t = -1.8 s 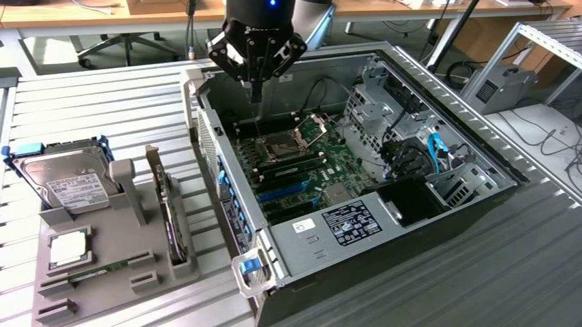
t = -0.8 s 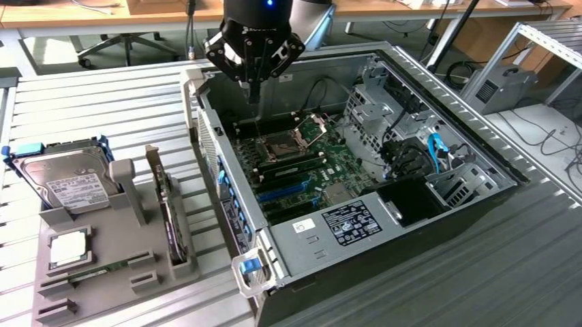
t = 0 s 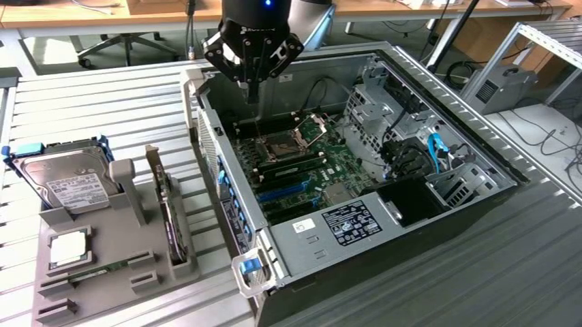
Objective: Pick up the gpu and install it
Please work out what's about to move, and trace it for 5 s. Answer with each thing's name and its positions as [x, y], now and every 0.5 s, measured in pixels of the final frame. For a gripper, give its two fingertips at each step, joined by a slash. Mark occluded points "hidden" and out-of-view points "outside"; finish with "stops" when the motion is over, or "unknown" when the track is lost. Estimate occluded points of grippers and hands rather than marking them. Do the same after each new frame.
gripper: [251, 99]/[251, 99] [251, 99]/[250, 99] [250, 99]/[250, 99] [249, 99]/[249, 99] [249, 99]/[248, 99] [248, 99]/[248, 99] [247, 99]/[247, 99] [246, 99]/[246, 100] [246, 100]/[245, 100] [245, 100]/[244, 100] [239, 101]/[238, 101]

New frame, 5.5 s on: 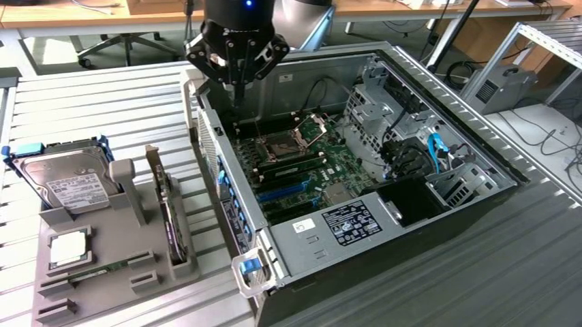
gripper: [238, 101]/[237, 101] [237, 101]/[236, 101] [235, 101]/[234, 102] [234, 102]/[234, 102] [233, 102]/[233, 102] [232, 102]/[232, 102] [230, 102]/[230, 102] [229, 102]/[229, 103] stops

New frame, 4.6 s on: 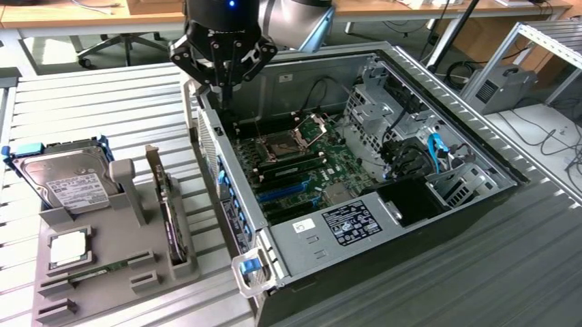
gripper: [226, 103]/[226, 103] [225, 103]/[225, 103] [224, 103]/[224, 103] [223, 103]/[223, 104] [221, 104]/[221, 104] [220, 104]/[220, 104] [219, 104]/[218, 104] [218, 104]/[217, 104] stops

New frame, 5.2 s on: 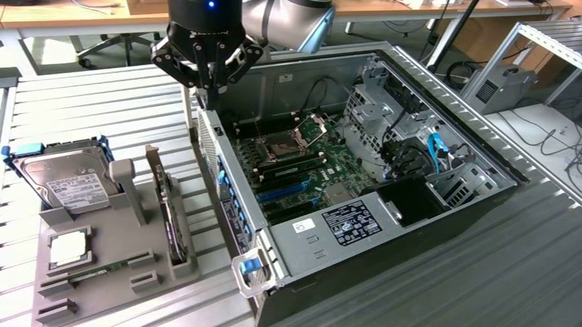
gripper: [213, 105]/[212, 105] [212, 105]/[211, 106] [211, 106]/[210, 106] [210, 106]/[209, 106] [209, 106]/[208, 106] [208, 106]/[207, 106] [207, 106]/[206, 106] [202, 107]/[202, 107] stops

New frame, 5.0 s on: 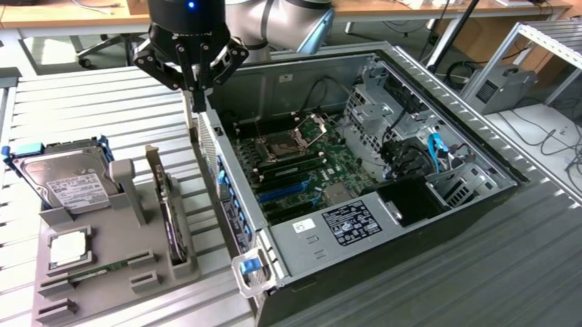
gripper: [199, 108]/[199, 108] [199, 108]/[198, 108] [198, 108]/[197, 108] [196, 108]/[196, 108] [196, 108]/[196, 108] [194, 108]/[194, 108] [193, 109]/[193, 109] [191, 109]/[191, 109] [188, 124]/[188, 124] [189, 132]/[189, 132] [190, 135]/[190, 135]

